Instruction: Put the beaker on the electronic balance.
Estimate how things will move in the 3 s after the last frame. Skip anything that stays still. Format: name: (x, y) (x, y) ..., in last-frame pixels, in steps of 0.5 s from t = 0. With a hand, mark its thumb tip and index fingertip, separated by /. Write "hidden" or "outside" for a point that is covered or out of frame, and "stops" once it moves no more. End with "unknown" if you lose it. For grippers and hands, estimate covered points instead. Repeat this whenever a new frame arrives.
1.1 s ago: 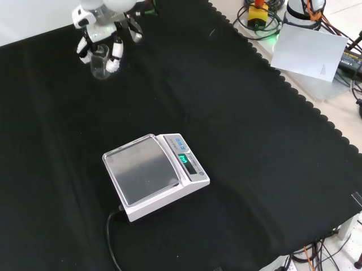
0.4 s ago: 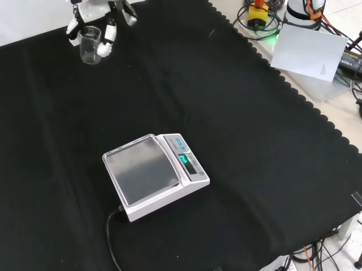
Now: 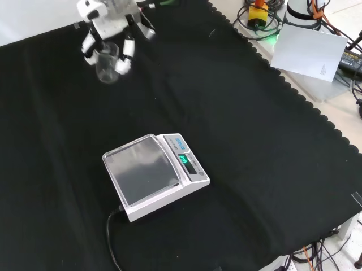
clear glass beaker: (107, 63) (117, 92) (126, 122) (136, 152) (137, 158) stops
white robot hand: (119, 69)/(94, 62) (130, 98)/(102, 93) (140, 126)/(112, 123) (150, 154)/(121, 154) (155, 159)/(116, 161) (158, 158)/(108, 163) (160, 158)/(102, 164)

